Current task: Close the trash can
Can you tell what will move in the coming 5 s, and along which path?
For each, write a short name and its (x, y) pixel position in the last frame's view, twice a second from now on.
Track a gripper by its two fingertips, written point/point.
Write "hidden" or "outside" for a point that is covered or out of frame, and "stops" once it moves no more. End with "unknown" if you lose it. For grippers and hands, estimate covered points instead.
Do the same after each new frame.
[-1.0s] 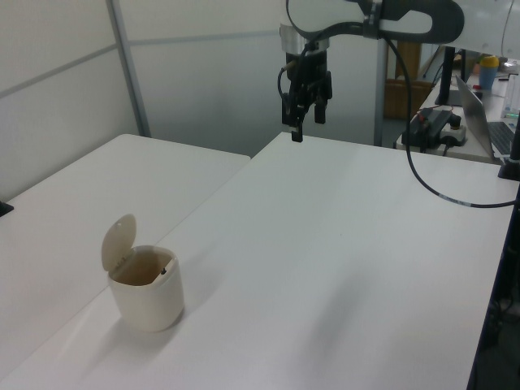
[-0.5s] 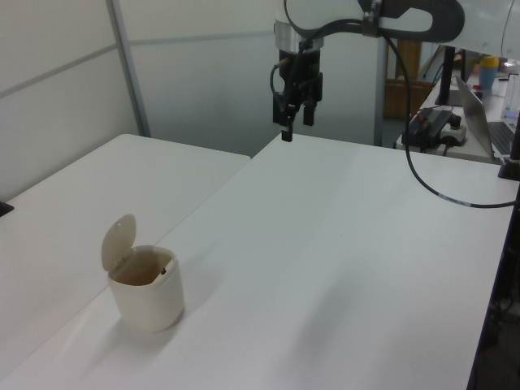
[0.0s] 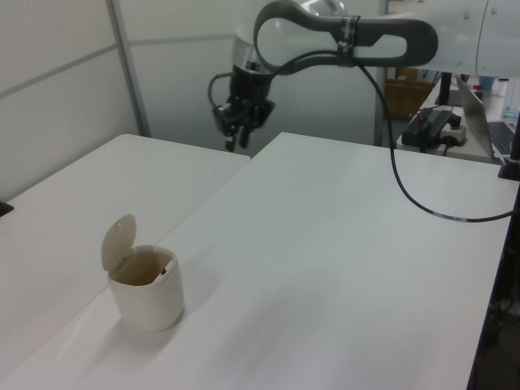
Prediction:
cream trash can lid: (119, 242) (119, 242) (119, 242) (119, 242) (119, 242) (119, 242) (120, 242) (132, 250) (141, 262) stops
gripper: (244, 146)/(230, 150) (182, 162)/(182, 162) (157, 176)/(157, 176) (127, 171)/(127, 171) (109, 179)/(109, 179) (110, 206)/(110, 206) (112, 222)/(111, 223) (131, 244)/(131, 244) (155, 262)/(155, 262) (161, 266)/(161, 267) (161, 263)/(160, 264)

